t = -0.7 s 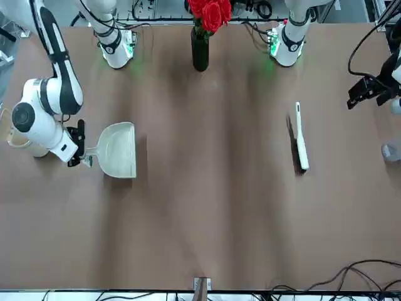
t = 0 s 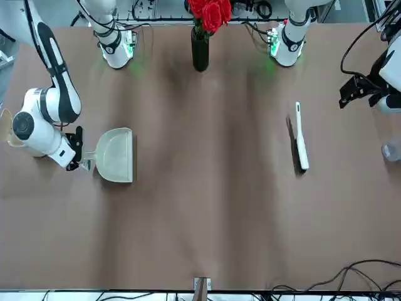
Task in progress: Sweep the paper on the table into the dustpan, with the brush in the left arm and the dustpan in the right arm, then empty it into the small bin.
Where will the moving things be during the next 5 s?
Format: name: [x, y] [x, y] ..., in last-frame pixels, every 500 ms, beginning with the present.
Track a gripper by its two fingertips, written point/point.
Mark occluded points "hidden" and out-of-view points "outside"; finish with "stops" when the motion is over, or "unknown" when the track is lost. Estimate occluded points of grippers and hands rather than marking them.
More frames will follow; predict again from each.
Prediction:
left gripper: [84, 160]/[85, 154] [86, 164]/[86, 154] [87, 167]/[88, 155] [80, 168]/[81, 151] [70, 167]/[71, 144] [59, 159]/[65, 140] [51, 149]/[62, 138] [53, 143]/[60, 140] [53, 142]/[57, 137] [50, 143]/[55, 138] [44, 145]/[49, 139]

